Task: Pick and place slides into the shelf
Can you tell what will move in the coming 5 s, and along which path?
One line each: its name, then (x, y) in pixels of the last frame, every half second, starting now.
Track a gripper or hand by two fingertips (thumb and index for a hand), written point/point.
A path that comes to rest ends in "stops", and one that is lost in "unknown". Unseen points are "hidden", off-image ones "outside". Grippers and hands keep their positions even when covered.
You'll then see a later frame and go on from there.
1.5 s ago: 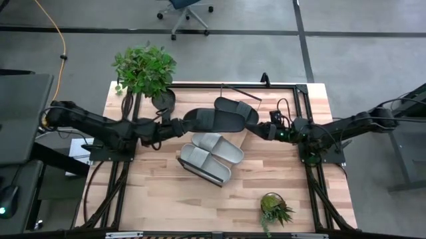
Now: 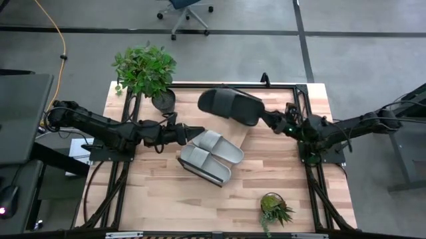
black slide sandal: (230, 106) (241, 116) (252, 125) (245, 127) (240, 126) (234, 126) (233, 123) (236, 119) (237, 118) (238, 113) (240, 93)
robot's left gripper: (204, 128)/(205, 129) (203, 134)/(205, 135) (203, 122)/(205, 127) (212, 116)/(214, 122) (224, 117)/(227, 124) (228, 117)/(229, 126) (228, 118)/(230, 127) (227, 121)/(228, 128) (228, 119)/(228, 121) (233, 108)/(234, 111) (239, 81)/(240, 83)
robot's right gripper: (256, 109)/(256, 109) (264, 119)/(264, 118) (274, 119)/(274, 118) (265, 119)/(265, 118) (254, 124)/(254, 122) (249, 120)/(249, 119) (239, 123)/(239, 122) (236, 121)/(236, 119) (236, 120)/(236, 116) (260, 98)/(264, 89) (273, 107)/(274, 100)

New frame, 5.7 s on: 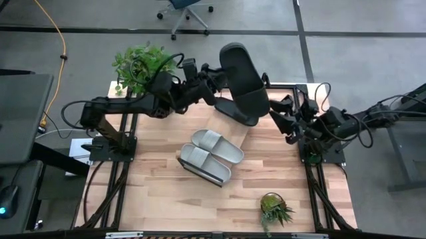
black slide sandal: (244, 80) (244, 78) (247, 82) (254, 74) (256, 87) (248, 106) (239, 119) (233, 124) (228, 126) stops
robot's left gripper: (236, 66)/(236, 67) (235, 64)/(235, 65) (239, 67)/(239, 68) (240, 68)/(242, 71) (229, 93)/(232, 99) (207, 115)/(208, 120) (193, 128)/(193, 133) (187, 129)/(187, 134) stops
robot's right gripper: (271, 111)/(269, 101) (264, 111)/(262, 103) (264, 109)/(263, 106) (271, 99)/(271, 99) (283, 96)/(283, 96) (269, 119)/(269, 119) (256, 130)/(257, 130) (250, 131)/(250, 131) (244, 133)/(244, 133) stops

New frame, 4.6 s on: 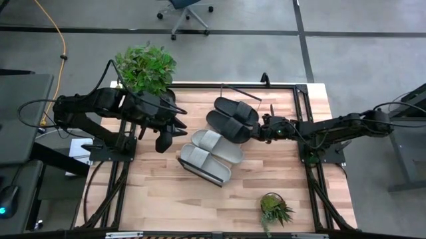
human hand on the right: outside outside outside outside outside outside outside outside outside (222, 12)/(226, 18) (182, 17)/(187, 21)
robot's left gripper: (186, 128)/(187, 133) (186, 128)/(186, 133) (186, 128)/(186, 134) (186, 128)/(186, 134) (186, 128)/(186, 134) (185, 129)/(186, 134) (176, 121)/(177, 126) (130, 96)/(129, 100) (106, 91)/(103, 97) (121, 108)/(118, 113) (133, 120)/(133, 120)
robot's right gripper: (244, 134)/(244, 134) (245, 134)/(245, 135) (245, 135)/(246, 136) (245, 132)/(248, 134) (248, 130)/(251, 133) (249, 128)/(253, 129) (252, 125)/(257, 126) (256, 111)/(260, 108) (292, 90)/(292, 87) (278, 85)/(278, 85) (287, 76)/(287, 76)

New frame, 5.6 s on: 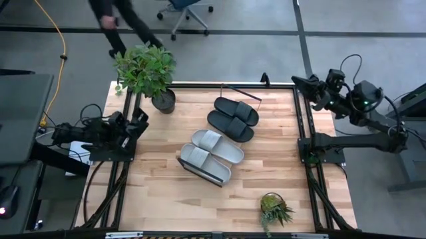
human hand on the right: (104, 26)/(109, 29) outside outside outside outside outside outside outside outside (148, 21)/(145, 26) outside
robot's left gripper: (149, 125)/(149, 125) (167, 143)/(167, 143) (166, 147)/(166, 147) stops
robot's right gripper: (290, 77)/(290, 77) (300, 83)/(300, 83) (309, 88)/(309, 88) (306, 101)/(306, 101) (294, 111)/(294, 111) (295, 109)/(295, 109) (292, 112)/(292, 112) (285, 111)/(285, 111) (276, 110)/(276, 110) (272, 120)/(272, 120) (268, 132)/(268, 132)

